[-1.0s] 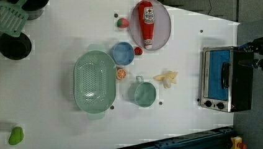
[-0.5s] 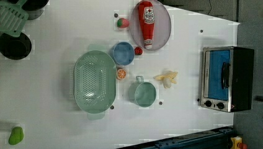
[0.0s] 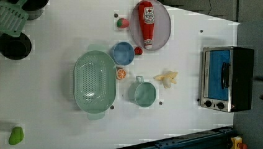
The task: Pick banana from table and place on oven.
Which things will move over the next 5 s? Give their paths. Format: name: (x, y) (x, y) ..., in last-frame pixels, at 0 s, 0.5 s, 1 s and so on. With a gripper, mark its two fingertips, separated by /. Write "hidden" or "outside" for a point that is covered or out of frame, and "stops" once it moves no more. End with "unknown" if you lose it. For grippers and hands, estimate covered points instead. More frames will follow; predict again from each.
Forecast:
peeled plush banana: (167, 79) (167, 79) (167, 79) (167, 79) (167, 80) (170, 82) (201, 74) (244, 64) (249, 74) (244, 80) (244, 81)
black two-finger gripper: outside (196, 74)/(207, 89) (177, 75)/(188, 88) (168, 74)/(178, 86) (164, 78)/(171, 83) (167, 81)/(174, 85) (198, 72)/(206, 77) (242, 61)/(251, 68) (249, 70)/(255, 76) (245, 76)/(249, 83) (242, 73)/(249, 85)

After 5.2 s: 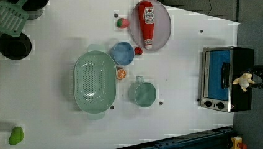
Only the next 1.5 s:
black two-finger gripper: (241, 72)/(249, 86) (250, 72)/(262, 87) (251, 52)/(262, 70) (237, 62)/(250, 77)

